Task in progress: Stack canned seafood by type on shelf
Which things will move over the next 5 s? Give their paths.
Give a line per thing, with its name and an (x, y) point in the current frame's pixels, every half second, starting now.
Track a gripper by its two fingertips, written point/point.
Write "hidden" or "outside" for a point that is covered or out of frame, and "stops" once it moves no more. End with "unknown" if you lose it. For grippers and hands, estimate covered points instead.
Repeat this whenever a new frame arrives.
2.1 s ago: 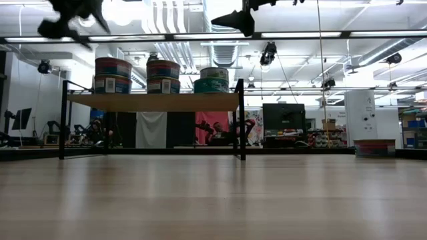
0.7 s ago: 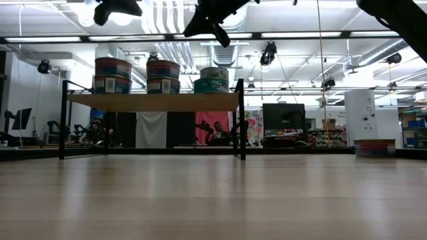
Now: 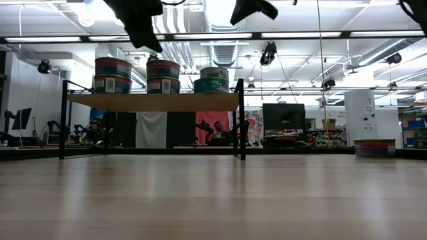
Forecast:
red and blue seafood can: (375, 148) (375, 148) (375, 148) (375, 148) (375, 148) (375, 148) (375, 148) (375, 148) (373, 148) (360, 149) (310, 151)
robot's left gripper: (161, 50)/(161, 50) (160, 60)/(160, 60) (151, 61)/(151, 61) (155, 60)/(155, 60) (149, 60)/(149, 60) (156, 31)/(156, 31) outside outside outside outside outside
robot's right gripper: (230, 25)/(231, 25) (233, 22)/(233, 22) (233, 24)/(233, 24) (232, 23)/(232, 23) (232, 22)/(232, 22) (242, 29)/(242, 29) (288, 67)/(288, 67) (369, 117)/(369, 117) (377, 141)/(377, 141) (353, 139)/(353, 139) (302, 97)/(303, 97)

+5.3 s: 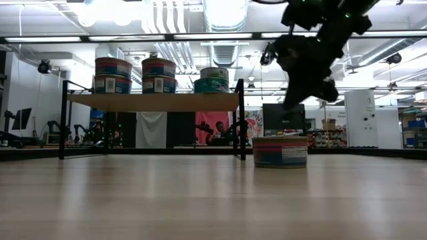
robot's left gripper: outside (224, 3)/(224, 3) (263, 75)/(263, 75) (274, 110)/(274, 110) (262, 134)/(262, 134) (262, 136)/(262, 136) (261, 138)/(261, 138) (260, 139)/(260, 139) (258, 141)/(258, 141) (255, 143)/(255, 143) (255, 147)/(255, 147)
robot's right gripper: (283, 109)/(283, 109) (307, 132)/(307, 132) (309, 148)/(309, 148) (309, 149)/(309, 149) (299, 144)/(300, 144) (303, 141)/(307, 146) (298, 132)/(313, 152) (295, 130)/(316, 155) (298, 133)/(322, 157) (286, 115)/(306, 145) (287, 115)/(305, 145)

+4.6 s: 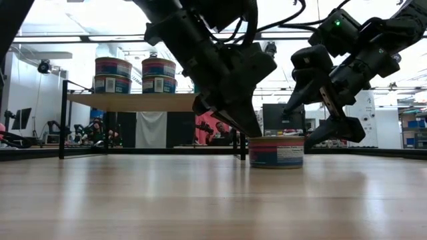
red and blue seafood can: (276, 153) (276, 153) (277, 152) (276, 152) (275, 150) (272, 145) (269, 141) (268, 138) (268, 138) (270, 138) (273, 138)
robot's left gripper: (255, 144)/(255, 144) (255, 148)/(255, 148) (254, 149)/(254, 149) (254, 150)/(254, 150) (253, 152)/(253, 152) (252, 155)/(252, 155) (245, 165)/(245, 165) (248, 145)/(248, 145) (249, 126)/(249, 126) (217, 118)/(217, 118) (164, 109)/(164, 109)
robot's right gripper: (286, 115)/(305, 145) (287, 117)/(305, 146) (287, 113)/(304, 144) (289, 113)/(307, 144) (291, 115)/(308, 146) (288, 115)/(305, 145) (283, 100)/(295, 133) (289, 94)/(300, 128) (272, 92)/(291, 119) (253, 98)/(278, 118) (259, 132)/(285, 142)

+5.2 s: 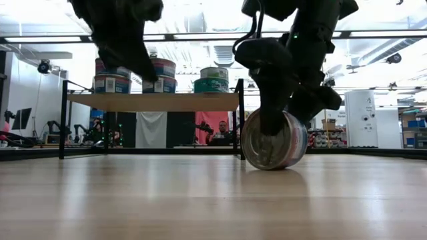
red and blue seafood can: (274, 138) (261, 93) (231, 26) (214, 8) hidden hidden hidden hidden hidden (176, 13) (165, 25)
robot's left gripper: (155, 83)/(155, 83) (165, 8)/(165, 8) outside outside outside outside outside outside outside outside (152, 27)/(156, 13)
robot's right gripper: (265, 135)/(284, 142) (261, 90)/(272, 101) (229, 13)/(234, 30) outside/(219, 6) outside outside outside outside outside outside outside/(220, 2)

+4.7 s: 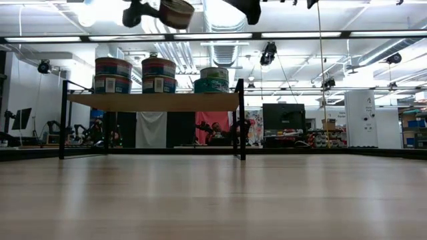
red and blue seafood can: (176, 13) (158, 33) (161, 43) (161, 46) (160, 49) stops
robot's left gripper: (166, 15)/(171, 2) (149, 35)/(153, 22) (152, 47)/(157, 34) (151, 53)/(158, 38) (151, 54)/(157, 39) (149, 56)/(156, 41) (161, 3)/outside outside outside stops
robot's right gripper: outside outside/(220, 3) outside/(220, 3) outside/(220, 4) outside/(221, 5) outside/(221, 6) (241, 17)/(248, 45) outside/(379, 27) outside outside outside

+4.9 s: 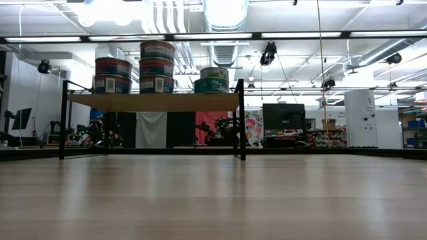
green Bumble Bee tuna can: hidden hidden (409, 161) (391, 160) (391, 160) (391, 160) (391, 160) (375, 161) (353, 162) stops
robot's left gripper: outside outside outside outside outside outside (265, 26)/(265, 26) (248, 43)/(248, 43) (245, 39)/(245, 39) (301, 74)/(301, 74) (346, 83)/(346, 83)
robot's right gripper: outside outside (364, 108)/(364, 108) (320, 84)/(320, 84) (345, 86)/(345, 86) (359, 88)/(359, 89) (407, 129)/(407, 129) (421, 162)/(421, 162) (377, 144)/(377, 144) (387, 122)/(387, 122) (380, 122)/(381, 122)

